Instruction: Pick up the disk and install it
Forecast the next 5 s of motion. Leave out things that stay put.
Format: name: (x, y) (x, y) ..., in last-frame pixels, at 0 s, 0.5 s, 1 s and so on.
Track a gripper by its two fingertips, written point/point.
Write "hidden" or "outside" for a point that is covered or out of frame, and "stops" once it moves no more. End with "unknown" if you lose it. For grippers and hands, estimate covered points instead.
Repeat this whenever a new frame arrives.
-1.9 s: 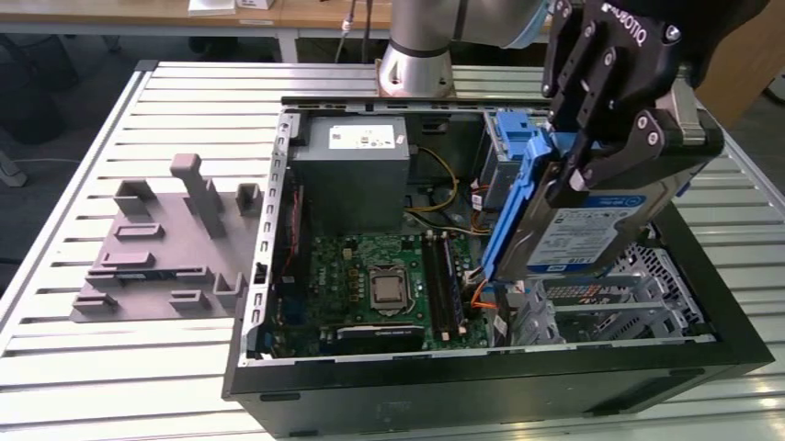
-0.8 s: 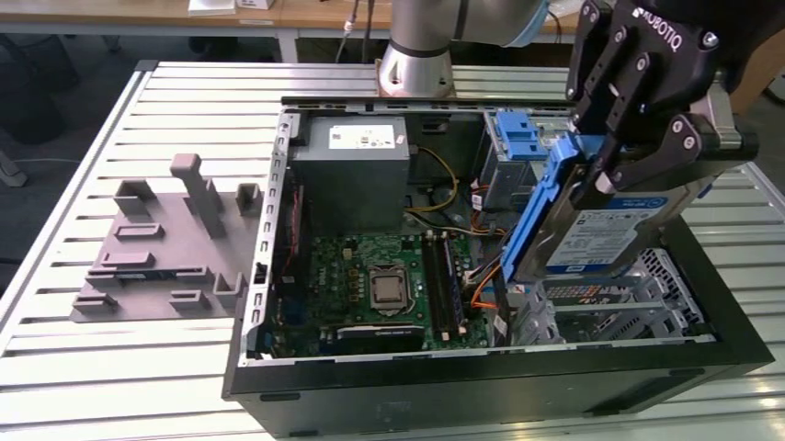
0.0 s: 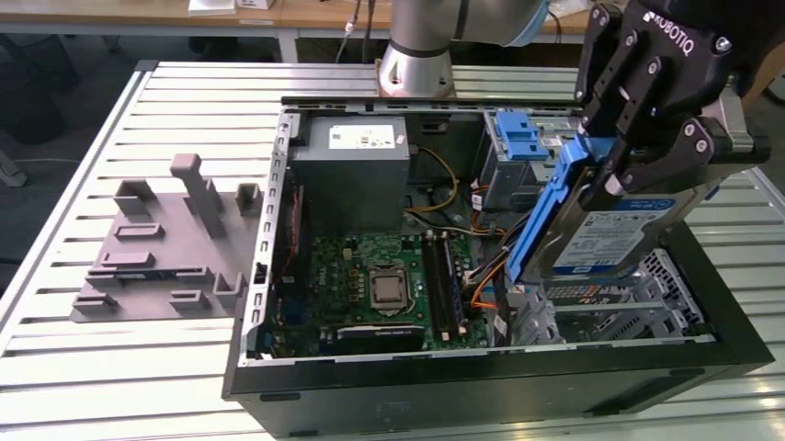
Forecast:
hard drive in blue caddy: (611, 212) (613, 213) (617, 214) (625, 215) (631, 217) (635, 219) (639, 220) (642, 221) (645, 224) (647, 228) (649, 231)
gripper: (582, 174)/(596, 203) (583, 175)/(597, 204) (587, 177)/(602, 205) (597, 179)/(612, 207) (602, 181)/(616, 209) (608, 182)/(623, 210) (614, 183)/(629, 211) (615, 185)/(630, 213) (619, 187)/(634, 215) (623, 190)/(638, 218) (625, 194)/(641, 223)

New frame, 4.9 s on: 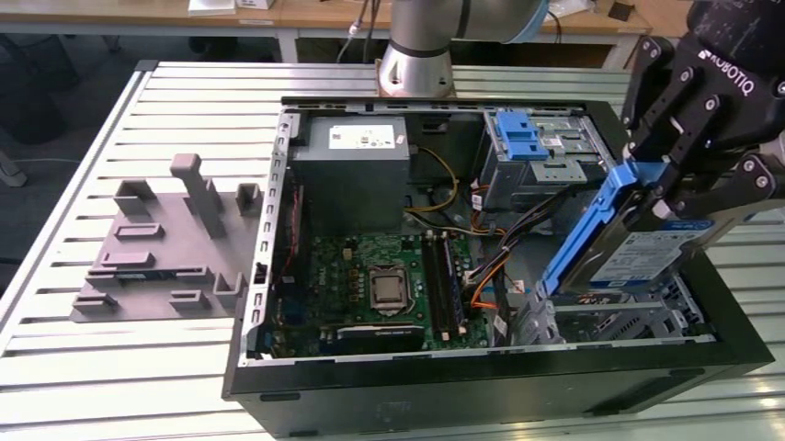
hard drive in blue caddy: (649, 230) (650, 232) (649, 236) (646, 240) (644, 244) (642, 247) (639, 251) (637, 254) (635, 258) (633, 261) (630, 265)
gripper: (624, 194)/(640, 222) (627, 196)/(642, 225) (625, 200)/(640, 228) (623, 204)/(638, 232) (621, 208)/(636, 236) (618, 212)/(633, 240) (615, 216)/(630, 244) (613, 219)/(627, 247) (611, 223)/(625, 251) (609, 226)/(623, 254) (607, 229)/(620, 257)

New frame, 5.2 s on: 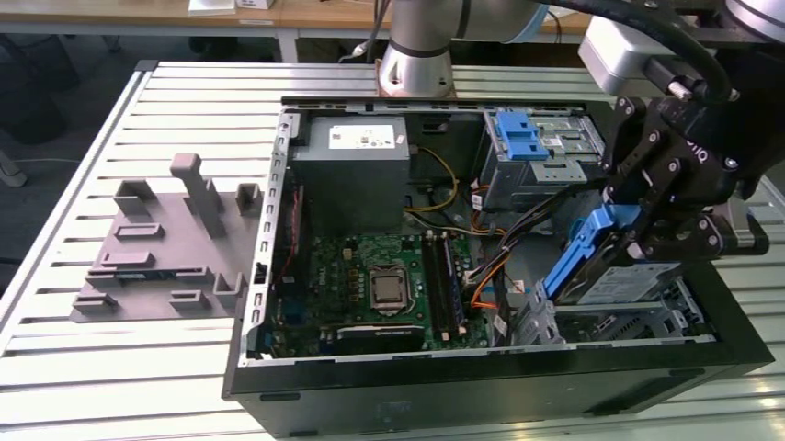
hard drive in blue caddy: (629, 266) (599, 298) (580, 317) stops
gripper: (606, 231)/(619, 258) (604, 232)/(618, 263) (601, 228)/(620, 269) (602, 238)/(614, 263) (606, 251)/(607, 254) (606, 254)/(606, 254) (605, 255)/(605, 255) (605, 255)/(605, 255) (609, 254)/(610, 255) (617, 254)/(618, 254) (626, 253)/(626, 254)

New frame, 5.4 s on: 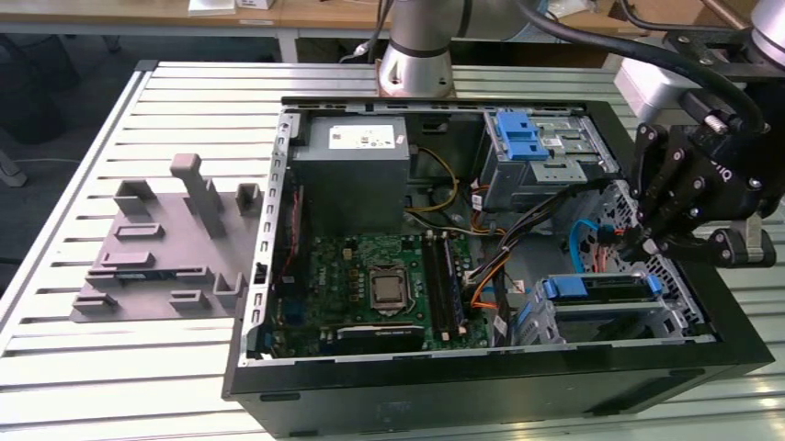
gripper: (634, 253)/(635, 253) (636, 253)/(636, 254) (638, 251)/(638, 252) (639, 245)/(640, 246) (642, 242)/(642, 242) (647, 241)/(647, 242) (649, 240)/(649, 241) (647, 238)/(647, 238) (644, 233)/(646, 239) (641, 227)/(645, 238) (638, 222)/(642, 234)

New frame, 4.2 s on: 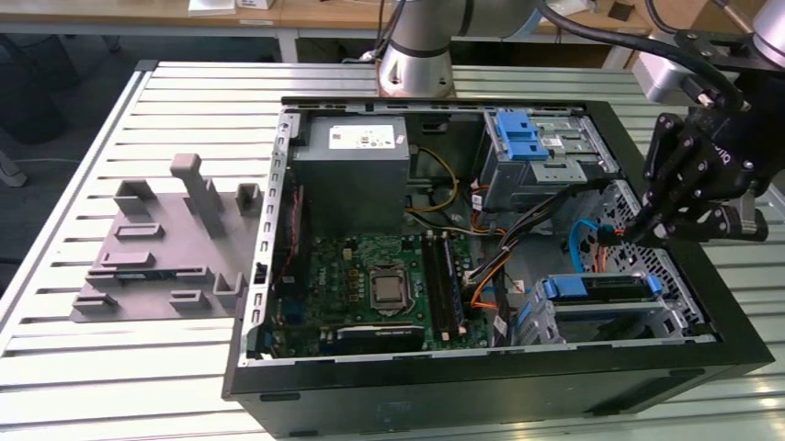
gripper: (642, 229)/(647, 241) (640, 225)/(644, 236) (637, 221)/(641, 232) (634, 219)/(637, 230) (633, 219)/(636, 231) (631, 222)/(635, 233) stops

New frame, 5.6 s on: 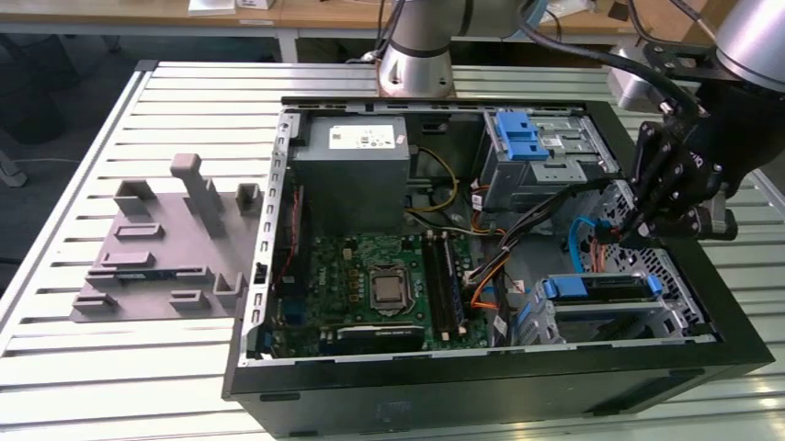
gripper: (631, 234)/(633, 240) (630, 236)/(633, 242) (632, 243)/(634, 249) (633, 248)/(635, 253) (631, 251)/(633, 257) (630, 257)/(632, 263) (629, 259)/(632, 265) (629, 261)/(632, 267) (628, 263)/(631, 269) stops

